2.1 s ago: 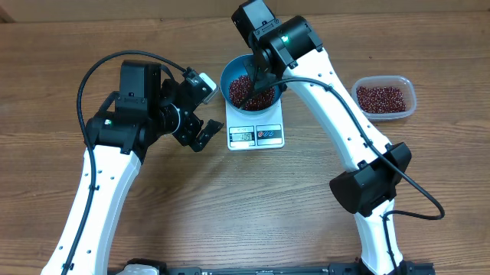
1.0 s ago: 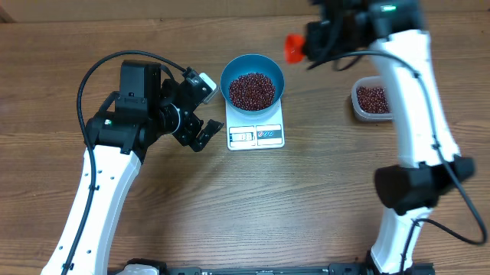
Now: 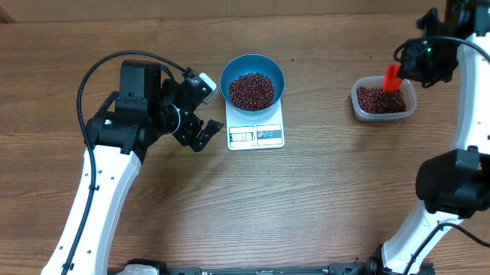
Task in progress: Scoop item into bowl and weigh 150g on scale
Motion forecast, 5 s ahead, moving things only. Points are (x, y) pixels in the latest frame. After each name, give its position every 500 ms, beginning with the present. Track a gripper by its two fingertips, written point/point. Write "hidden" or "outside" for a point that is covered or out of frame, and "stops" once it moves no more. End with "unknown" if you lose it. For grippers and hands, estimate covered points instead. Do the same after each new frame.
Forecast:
red measuring scoop with blue handle tip: (396, 76) (392, 90) (388, 92) (381, 96) (377, 98) (380, 98) (389, 96) (391, 93) (394, 90) (356, 84) (318, 77)
robot's right gripper: (400, 77)/(400, 77) (395, 90)/(395, 90) (391, 92)/(391, 92) (383, 96)/(383, 96) (375, 100)/(375, 100) (383, 99)/(383, 99) (400, 97)/(400, 97) (407, 96)/(407, 96) (408, 95)/(408, 95) (391, 92)/(391, 92) (343, 74)/(343, 74)

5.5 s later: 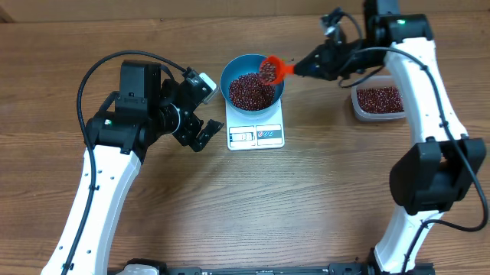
red measuring scoop with blue handle tip: (281, 70) (268, 79) (267, 77) stops
robot's right gripper: (295, 72)/(295, 72) (277, 79)/(277, 79) (275, 77)/(275, 77) stops

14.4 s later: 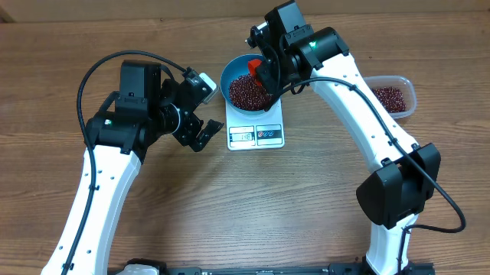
red measuring scoop with blue handle tip: (258, 71) (258, 71) (256, 73) (271, 74) (314, 72) (356, 71) (393, 79) (399, 92) (391, 90) (399, 91) (391, 92)
robot's right gripper: (267, 77)/(267, 77) (267, 77)/(267, 77) (261, 79)/(261, 79) (268, 76)/(268, 76) (288, 70)/(288, 70) (363, 61)/(363, 61) (398, 80)/(398, 80) (399, 88)/(399, 88) (391, 85)/(391, 86) (401, 87)/(401, 87) (390, 90)/(390, 90)

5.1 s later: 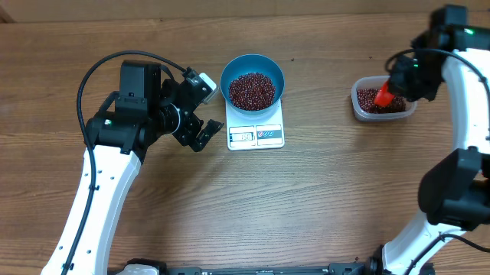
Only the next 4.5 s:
red measuring scoop with blue handle tip: (388, 92) (395, 99) (397, 105) (397, 109) stops
robot's right gripper: (392, 91)/(392, 91) (401, 100)/(402, 101) (400, 103)/(406, 112) (401, 107)/(420, 126) (415, 94)/(444, 120) (386, 88)/(429, 102) (359, 103)/(405, 110) (359, 102)/(405, 110) (359, 89)/(405, 95) (365, 94)/(415, 85)

